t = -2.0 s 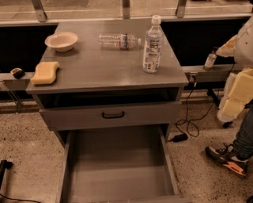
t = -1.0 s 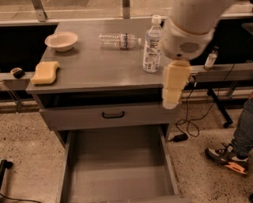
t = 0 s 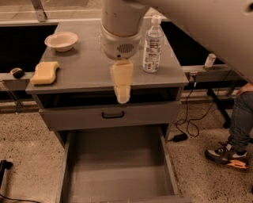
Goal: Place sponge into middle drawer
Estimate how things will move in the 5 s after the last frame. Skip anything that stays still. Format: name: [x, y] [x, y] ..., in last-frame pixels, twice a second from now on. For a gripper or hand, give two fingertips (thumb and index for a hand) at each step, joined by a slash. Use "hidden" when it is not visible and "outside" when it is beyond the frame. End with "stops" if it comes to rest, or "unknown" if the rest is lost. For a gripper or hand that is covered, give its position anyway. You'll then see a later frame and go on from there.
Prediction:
yellow sponge: [45, 73] [45, 73] [45, 73] [45, 73] [45, 73] [45, 73] [45, 73] [43, 73] [41, 74] [39, 76] [41, 78]
robot gripper: [123, 101]/[120, 43] [100, 86]/[99, 36] [81, 84]/[80, 38] [73, 85]/[74, 40] [65, 85]/[67, 41] [56, 86]/[61, 43] [47, 87]/[53, 45] [43, 90]/[48, 50] [42, 90]/[44, 56] [41, 89]/[41, 65] [47, 91]/[43, 68]
human hand: [245, 90]/[237, 94] outside outside outside outside [240, 87]/[230, 92] stops

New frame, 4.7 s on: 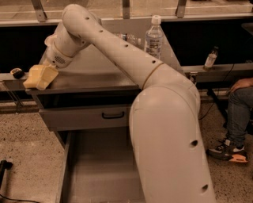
yellow sponge: [38, 77] [42, 79] [59, 94] [86, 119] [96, 127] [110, 138] [119, 146] [126, 149] [132, 150] [134, 153] [134, 155]
robot gripper: [40, 88]/[40, 68] [50, 93]/[44, 68] [71, 107]/[59, 79] [96, 133]/[86, 105] [105, 141]/[95, 113] [118, 152]/[109, 125] [126, 160]/[118, 132] [131, 164]/[125, 136] [136, 164]/[132, 139] [137, 166]/[135, 142] [136, 168]/[134, 144]

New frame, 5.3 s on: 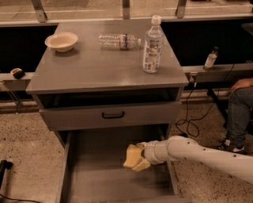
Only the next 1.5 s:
yellow sponge: [133, 156] [128, 159] [130, 165] [133, 169]
robot gripper: [135, 170]/[134, 146] [130, 173]/[129, 149] [130, 177]/[131, 145] [130, 180]/[134, 140]

